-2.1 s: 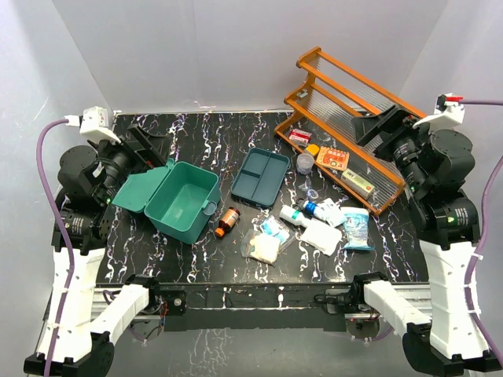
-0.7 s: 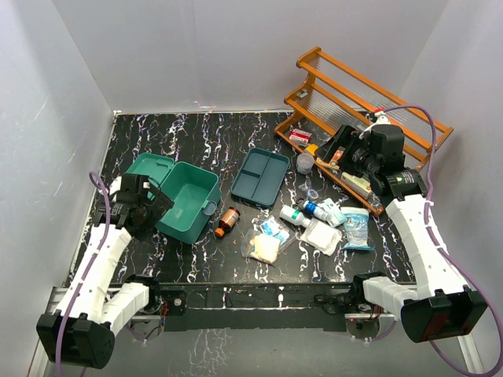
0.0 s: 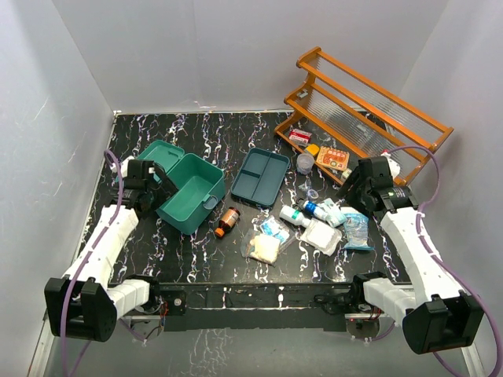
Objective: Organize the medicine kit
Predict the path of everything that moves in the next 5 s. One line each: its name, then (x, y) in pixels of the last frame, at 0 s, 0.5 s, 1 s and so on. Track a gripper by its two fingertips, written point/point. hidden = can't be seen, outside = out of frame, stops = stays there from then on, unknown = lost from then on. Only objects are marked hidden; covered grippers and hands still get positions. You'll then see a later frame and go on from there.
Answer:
white bottle with green label: (294, 216) (294, 216) (294, 216) (295, 217) (284, 204) (260, 177) (243, 170) (238, 173) (215, 170) (197, 173) (202, 183)
robot's left gripper: (153, 206)/(173, 190) (154, 210)/(173, 195) (145, 206)/(167, 189) (147, 188)/(171, 172) (173, 176)/(193, 165) (202, 173)/(220, 167) (229, 175)/(250, 174) (232, 172)/(243, 171) (205, 159)/(217, 157) (193, 183)/(204, 180) (203, 190)/(214, 186)
robot's right gripper: (340, 195)/(357, 206) (319, 205)/(336, 212) (288, 215)/(306, 212) (286, 215)/(298, 210) (276, 192)/(287, 192) (258, 165)/(263, 176) (241, 163)/(242, 176) (238, 162)/(240, 184) (266, 148)/(273, 173) (275, 164)/(293, 179) (281, 165)/(304, 173)

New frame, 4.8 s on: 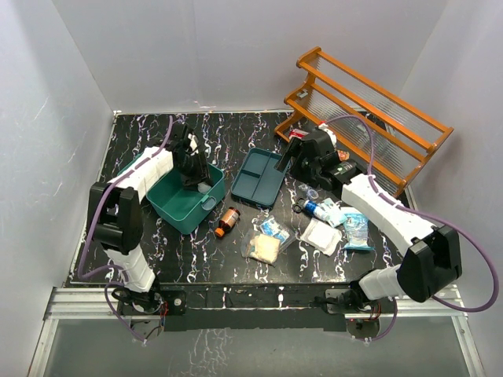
robot's left gripper: (201, 190)/(212, 186) (205, 190)/(216, 184) (197, 187)/(211, 180) (194, 186)/(210, 181) (196, 186)/(210, 185) (197, 181)/(207, 178) (199, 186)/(207, 178) (199, 191)/(208, 179) (195, 190)/(207, 177) (178, 179)/(194, 170) (176, 205)/(187, 201)
robot's right gripper: (277, 166)/(298, 176) (286, 161)/(311, 165) (286, 158)/(311, 164) (282, 162)/(306, 168) (279, 164)/(302, 170) (276, 159)/(299, 165) (275, 161)/(298, 166) (275, 161)/(298, 166) (270, 162)/(293, 166) (236, 173)/(255, 171) (208, 197)/(222, 195)

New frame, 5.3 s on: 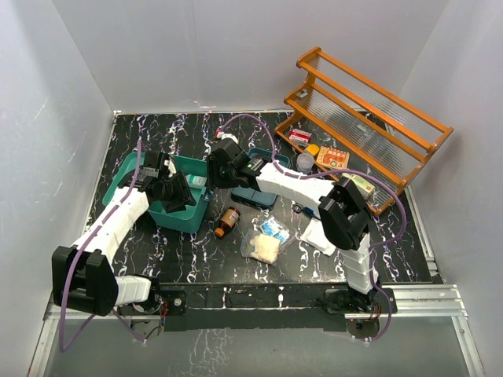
robot's left gripper: (186, 208)/(195, 204) (175, 194)/(192, 187) (174, 184)/(190, 177) (172, 179)/(191, 172) (181, 178)/(191, 173) (179, 185)/(192, 177) (182, 195)/(188, 191) (189, 190)/(196, 186) (186, 190)/(194, 185) (169, 169)/(183, 162) (169, 177)/(186, 169)
robot's right gripper: (207, 185)/(219, 184) (214, 177)/(227, 176) (233, 175)/(246, 172) (244, 170)/(257, 168) (245, 170)/(258, 168) (245, 172)/(259, 170) (247, 176)/(260, 175) (245, 177)/(258, 175) (238, 190)/(253, 187) (238, 197)/(253, 203) (230, 209)/(246, 221)

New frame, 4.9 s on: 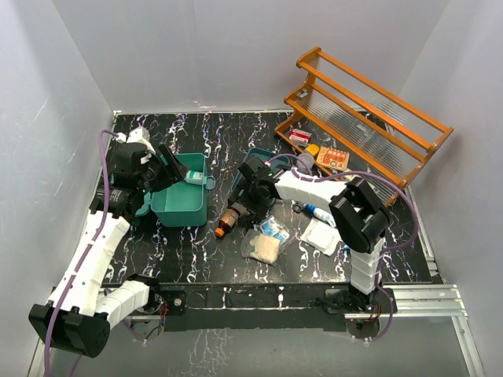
brown bottle with orange cap: (228, 221) (230, 222) (232, 213) (235, 175) (228, 161) (226, 157) (219, 157) (205, 156) (183, 175) (188, 185) (190, 185)
robot's left gripper: (169, 176)/(185, 168) (168, 179)/(186, 170) (171, 182)/(194, 173) (194, 167)/(212, 162) (214, 169)/(226, 161) (217, 163)/(227, 156) (219, 162)/(226, 157) (196, 156)/(204, 150) (175, 175)/(185, 169) (183, 188)/(192, 181) (187, 191)/(196, 183)
robot's right gripper: (230, 207)/(247, 219) (230, 214)/(241, 223) (235, 205)/(244, 214) (239, 166)/(244, 178) (232, 149)/(235, 163) (230, 150)/(234, 164) (230, 149)/(234, 166) (249, 138)/(259, 159) (257, 143)/(273, 159) (259, 133)/(277, 147) (260, 129)/(279, 141)

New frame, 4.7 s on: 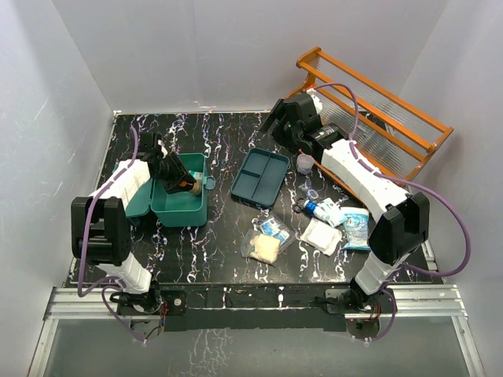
white bottle with green label: (192, 177) (187, 175) (186, 174) (186, 174) (186, 174) (186, 174) (183, 171) (182, 168) (181, 167) (179, 165) (178, 163)
brown bottle with orange cap: (190, 185) (190, 185) (189, 185) (183, 188) (177, 190) (177, 189) (178, 185) (179, 182) (180, 181) (182, 178) (184, 175)
robot's left gripper: (185, 189)/(194, 181) (185, 192)/(196, 182) (178, 190)/(190, 180) (169, 189)/(179, 181) (167, 190)/(179, 182) (174, 193)/(182, 187) (175, 189)/(184, 184) (175, 185)/(186, 179) (168, 184)/(183, 175) (178, 185)/(187, 178) (181, 180)/(191, 171)

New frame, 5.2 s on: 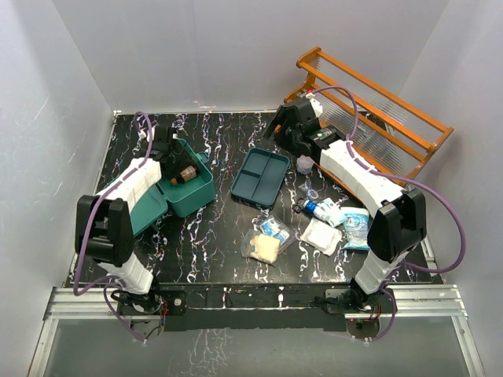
white bottle with green label: (178, 163) (178, 163) (178, 163) (183, 167) (191, 173) stops
brown bottle with orange cap: (184, 175) (184, 175) (185, 176) (188, 180) (192, 186) stops
light blue and white pouch: (357, 229) (357, 229) (357, 229) (357, 229) (357, 229) (356, 229) (354, 228) (351, 217) (311, 196) (256, 190) (238, 209)
robot's left gripper: (177, 172)/(189, 163) (190, 174)/(210, 167) (206, 183)/(224, 180) (207, 191)/(218, 190) (205, 200)/(216, 201) (202, 204)/(219, 205) (197, 184)/(217, 184) (197, 167)/(219, 165) (196, 161)/(219, 153) (222, 177)/(235, 165) (224, 183)/(234, 172)
robot's right gripper: (265, 134)/(284, 146) (269, 149)/(290, 159) (274, 177)/(297, 184) (284, 180)/(305, 186) (329, 194)/(349, 206) (354, 215)/(369, 232) (349, 230)/(355, 237) (351, 218)/(354, 221) (309, 198)/(313, 200) (252, 190)/(256, 188) (247, 185)/(250, 184)

